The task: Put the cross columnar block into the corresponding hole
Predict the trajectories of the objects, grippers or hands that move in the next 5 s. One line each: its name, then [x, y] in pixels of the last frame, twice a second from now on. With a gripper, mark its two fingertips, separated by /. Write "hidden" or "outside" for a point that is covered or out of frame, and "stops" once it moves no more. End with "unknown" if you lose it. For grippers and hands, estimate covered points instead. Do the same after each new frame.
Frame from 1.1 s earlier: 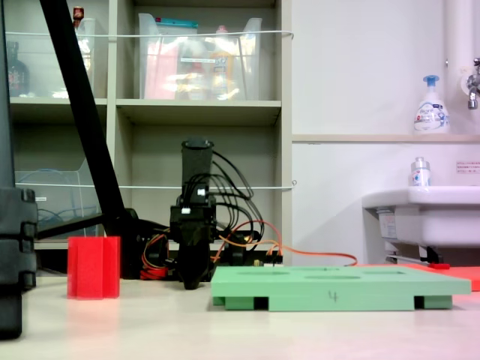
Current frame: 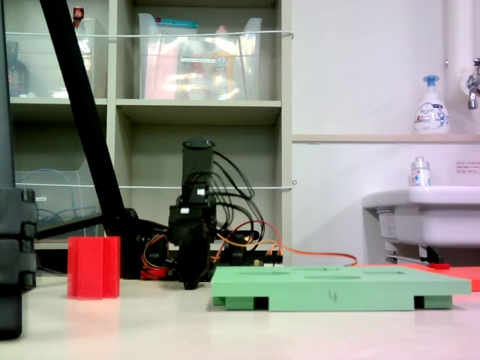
red cross-shaped block: [94, 268] [94, 268] [94, 268] [94, 268] [94, 268] [94, 268] [95, 267] [97, 266] [98, 264] [141, 231] [247, 220]
black robot gripper: [187, 287]/[193, 288] [155, 270]/[185, 285] [155, 227]/[199, 223] [131, 179]/[201, 209] [102, 193]/[184, 234] [59, 211]/[145, 255] [55, 228]/[133, 261] [62, 246]/[130, 263] [68, 249]/[131, 261] [116, 217]/[173, 226] [222, 209]/[276, 213]

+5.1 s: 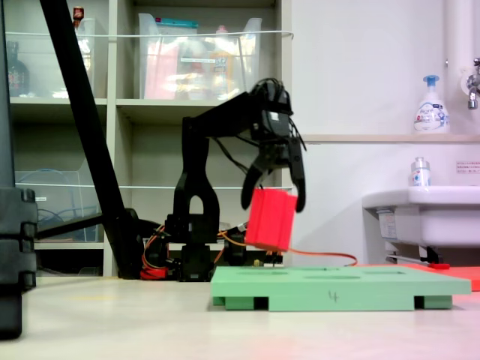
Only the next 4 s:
red cross-shaped block: [271, 220] [295, 235] [317, 238] [321, 243] [320, 249] [320, 258] [315, 264] stops
black robot gripper: [245, 209]/[299, 211] [269, 224]/[323, 227] [291, 228]/[345, 228] [295, 233]/[349, 233] [295, 238]/[348, 239] [292, 246]/[348, 250] [273, 193]/[347, 208] [200, 150]/[219, 156] [192, 259]/[197, 260]

